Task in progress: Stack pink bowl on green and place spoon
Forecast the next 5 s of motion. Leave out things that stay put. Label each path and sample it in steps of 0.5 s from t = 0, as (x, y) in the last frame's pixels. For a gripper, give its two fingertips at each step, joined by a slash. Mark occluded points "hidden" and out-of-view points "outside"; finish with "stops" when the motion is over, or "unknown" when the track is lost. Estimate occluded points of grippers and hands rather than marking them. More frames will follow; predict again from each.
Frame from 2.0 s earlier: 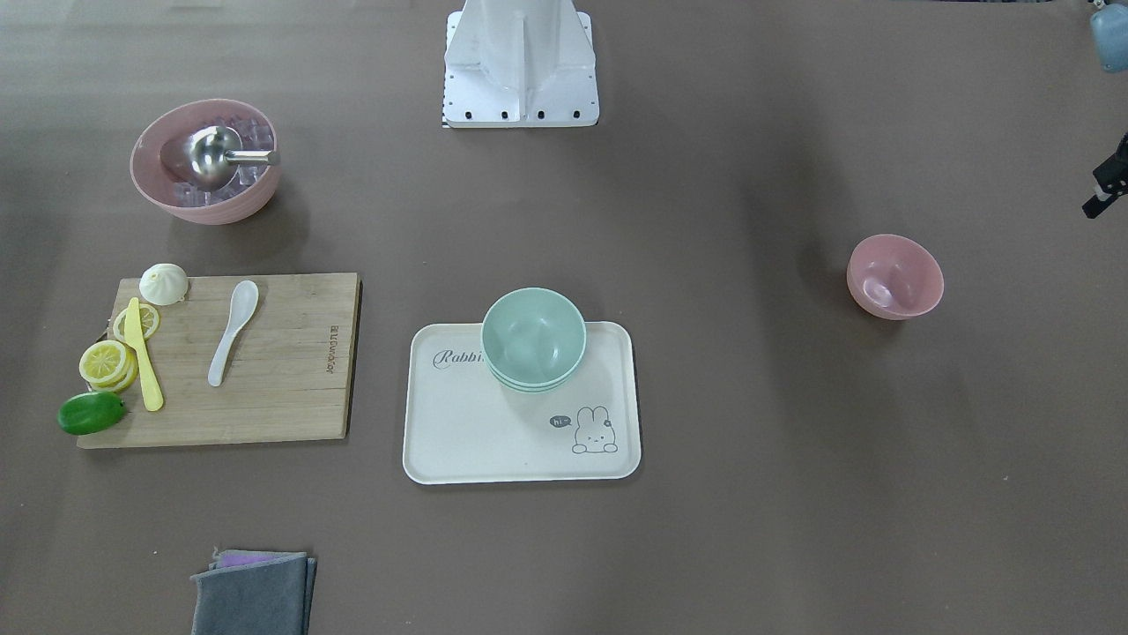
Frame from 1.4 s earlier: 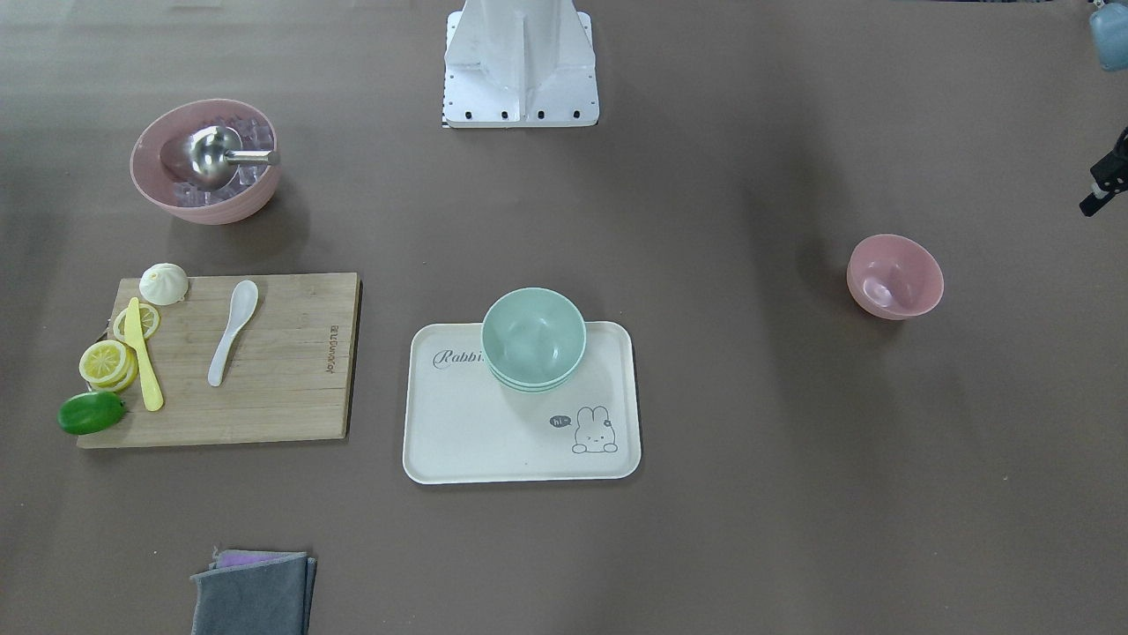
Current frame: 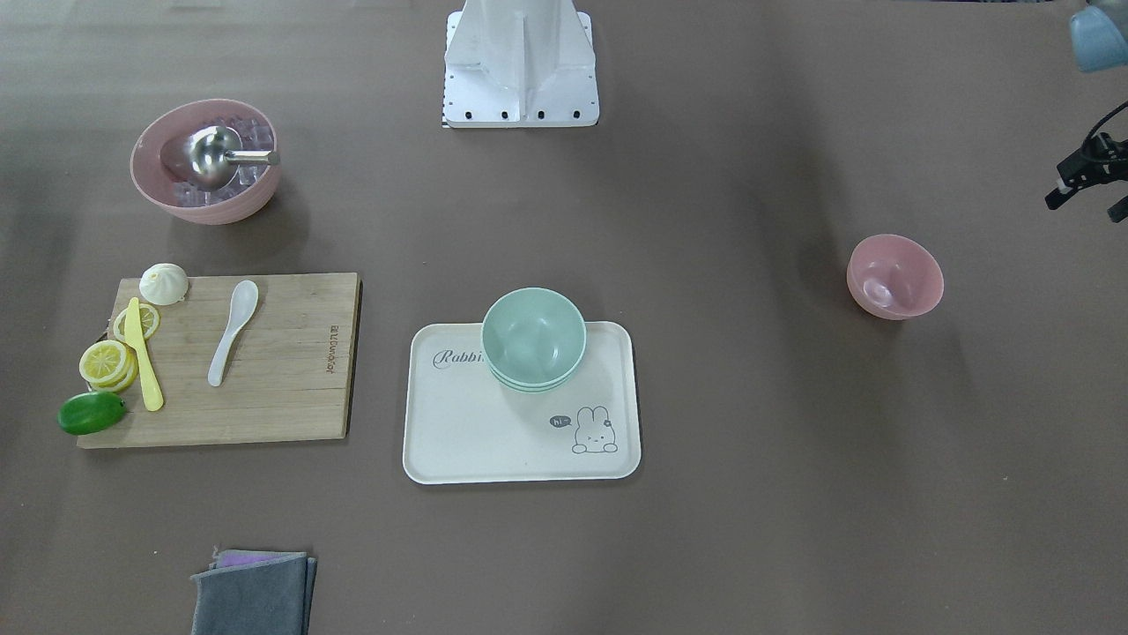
small pink bowl: (894, 277) (885, 271) (876, 266) (846, 263) (731, 274) (617, 284) (552, 285) (532, 285) (527, 287) (531, 308) (536, 330)
robot's left gripper: (1110, 219)/(1051, 207) (1001, 270)/(947, 257) (946, 282)/(909, 272) (896, 278)/(894, 277) (808, 304)/(805, 304) (669, 293)/(666, 293) (593, 284)/(591, 284) (581, 283)/(578, 283) (580, 285)/(577, 285) (578, 303)/(576, 303) (588, 308)/(568, 310)
robot's right gripper: outside outside outside outside (104, 313)/(36, 327) (219, 332)/(156, 338) (258, 357)/(204, 360) (244, 358)/(202, 360) (234, 355)/(211, 356) (228, 354)/(223, 354) (242, 346)/(236, 346)

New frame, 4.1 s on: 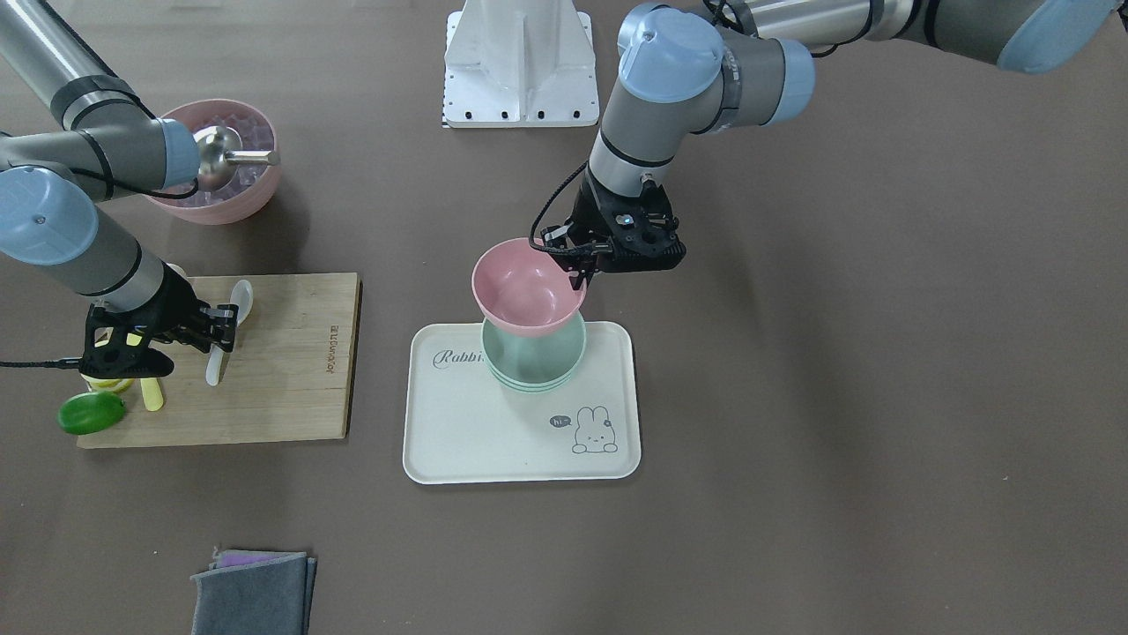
small pink bowl: (527, 288) (532, 310) (536, 332) stops
white spoon: (231, 328) (235, 323) (245, 318) (366, 320) (486, 322) (539, 328) (530, 337) (522, 347) stops
robot's left gripper: (579, 286)/(577, 286) (579, 305)/(576, 305) (595, 308)/(569, 309) (754, 288)/(688, 280) (846, 282)/(779, 271) (849, 280)/(782, 269) (860, 277)/(792, 266) (993, 253)/(921, 237) (1106, 208)/(1037, 193) (1125, 197)/(1059, 186) (1126, 203)/(1061, 192)
robot's right gripper: (234, 355)/(212, 355) (229, 353)/(223, 354) (247, 346)/(242, 346) (409, 329)/(403, 328) (522, 332)/(516, 331) (533, 371)/(527, 369) (443, 304)/(400, 298) (189, 307)/(119, 311) outside outside outside

